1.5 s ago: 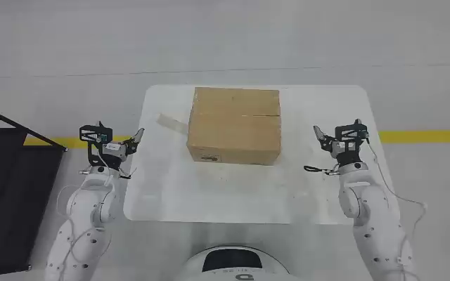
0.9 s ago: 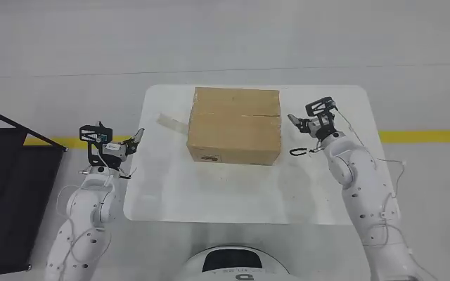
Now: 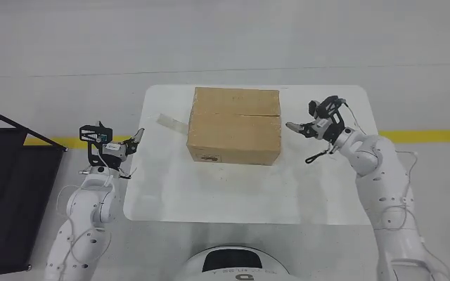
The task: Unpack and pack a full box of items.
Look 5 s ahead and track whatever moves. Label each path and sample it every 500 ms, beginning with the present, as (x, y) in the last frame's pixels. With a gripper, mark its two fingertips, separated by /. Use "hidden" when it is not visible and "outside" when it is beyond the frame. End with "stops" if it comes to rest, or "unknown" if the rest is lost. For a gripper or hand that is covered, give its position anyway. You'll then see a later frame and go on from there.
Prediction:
brown cardboard box: (234, 126) (234, 129) (234, 132) (234, 135) (234, 135) (234, 136) (234, 136) (234, 132) (234, 128) stops
robot's right gripper: (285, 126)/(310, 103) (274, 124)/(299, 103) (272, 143)/(291, 110) (268, 159)/(287, 123) (272, 157)/(295, 119) (273, 126)/(302, 99) (271, 108)/(303, 87) (271, 84)/(303, 75) (266, 84)/(297, 75) (269, 110)/(290, 88) (259, 120)/(269, 94)

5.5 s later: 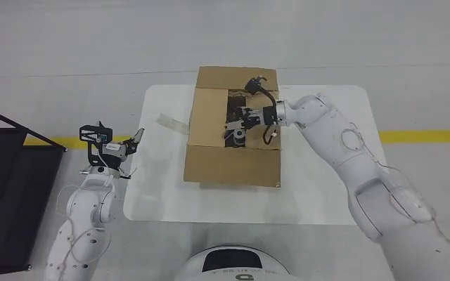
brown cardboard box: (234, 127) (221, 131) (221, 131) (221, 131) (221, 131) (221, 131) (221, 131) (218, 131) (213, 131) stops
gray wire spool: (239, 136) (229, 138) stops
clear plastic bottle with blue label: (222, 131) (210, 135) stops
thin pen-shaped tool: (234, 131) (222, 135) stops
robot's left gripper: (98, 124)/(145, 131) (98, 124)/(145, 131) (98, 124)/(145, 131) (98, 124)/(145, 131) (98, 124)/(145, 131) (98, 124)/(145, 131) (98, 124)/(145, 131) (48, 132)/(100, 128) (66, 142)/(116, 141) (76, 130)/(135, 140) (120, 116)/(174, 130)
robot's right gripper: (227, 128)/(235, 115) (201, 129)/(210, 123) (200, 127)/(208, 121) (200, 127)/(209, 122) (215, 125)/(226, 125) (195, 132)/(214, 136) (193, 126)/(196, 137) (159, 139)/(172, 142) (152, 147)/(173, 151) (182, 125)/(186, 120) (269, 144)/(258, 123)

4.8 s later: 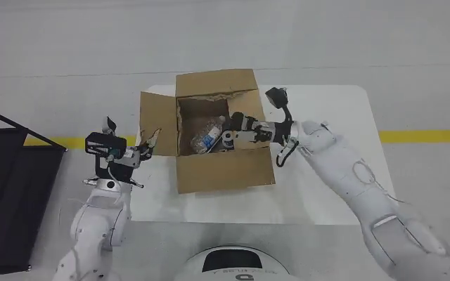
brown cardboard box: (213, 131) (213, 131) (216, 131) (228, 130) (232, 129) (232, 129) (232, 129) (232, 129) (233, 130) (237, 131) (239, 131)
gray wire spool: (228, 139) (228, 139) (228, 139) (236, 138) (241, 137) (241, 137) (241, 137) (241, 137) (242, 137) (246, 140) (248, 140)
clear plastic bottle with blue label: (207, 136) (207, 136) (207, 136) (215, 133) (221, 133) (221, 133) (221, 133) (221, 133) (222, 133) (227, 135) (229, 136)
thin pen-shaped tool: (221, 136) (221, 136) (221, 136) (229, 134) (236, 133) (236, 133) (236, 133) (236, 133) (236, 133) (240, 135) (242, 136)
robot's left gripper: (105, 119)/(161, 131) (105, 118)/(157, 123) (116, 121)/(161, 124) (145, 115)/(185, 123) (140, 107)/(185, 111) (159, 107)/(203, 122) (217, 114)/(244, 135) (223, 121)/(249, 135) (239, 124)/(259, 119) (253, 120)/(258, 115) (247, 115)/(268, 118)
robot's right gripper: (238, 138)/(230, 120) (292, 141)/(279, 122) (294, 133)/(282, 118) (299, 136)/(287, 122) (304, 136)/(290, 121) (311, 134)/(296, 121) stops

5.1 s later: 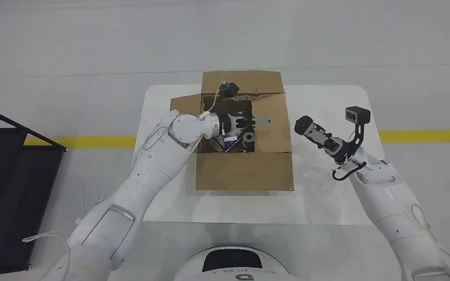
brown cardboard box: (239, 131) (239, 131) (241, 131) (244, 130) (247, 130) stops
robot's left gripper: (246, 119)/(269, 121) (242, 119)/(265, 118) (253, 130)/(277, 127) (275, 117)/(292, 123) (302, 117)/(325, 126) (296, 114)/(324, 120) (246, 74)/(260, 72) (206, 84)/(213, 81) (171, 99)/(172, 90) (171, 99)/(172, 90) (163, 88)/(163, 72)
robot's right gripper: (311, 134)/(296, 121) (311, 134)/(296, 121) (311, 134)/(296, 121) (311, 134)/(296, 121) (406, 135)/(365, 115) (395, 137)/(353, 120) (352, 118)/(318, 120) (327, 104)/(304, 114) (282, 85)/(279, 104) stops

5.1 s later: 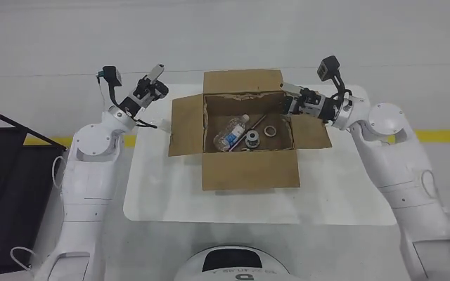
gray wire spool: (252, 139) (252, 139) (252, 139) (252, 139) (252, 139) (247, 139) (244, 133) (245, 116) (306, 111) (349, 133) (347, 145)
robot's right gripper: (282, 85)/(279, 105) (282, 85)/(279, 105) (238, 113)/(260, 130) (240, 116)/(267, 133) (236, 127)/(265, 137) (240, 131)/(259, 137) (242, 125)/(252, 130) (246, 109)/(254, 114) (341, 107)/(337, 113) (362, 127)/(357, 136) (357, 137)/(356, 147)

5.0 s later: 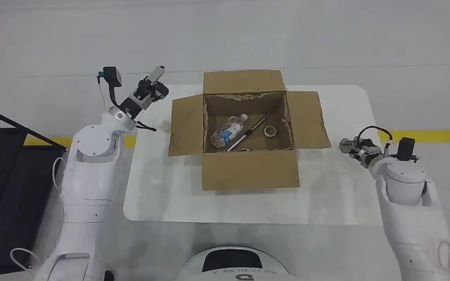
robot's right gripper: (357, 137)/(356, 147) (354, 135)/(355, 150) (363, 112)/(359, 146) (319, 84)/(329, 110) (314, 85)/(325, 110) (238, 120)/(268, 118) (236, 124)/(261, 125) (240, 123)/(276, 124) (243, 127)/(274, 130) (242, 125)/(264, 125) (246, 122)/(274, 123)

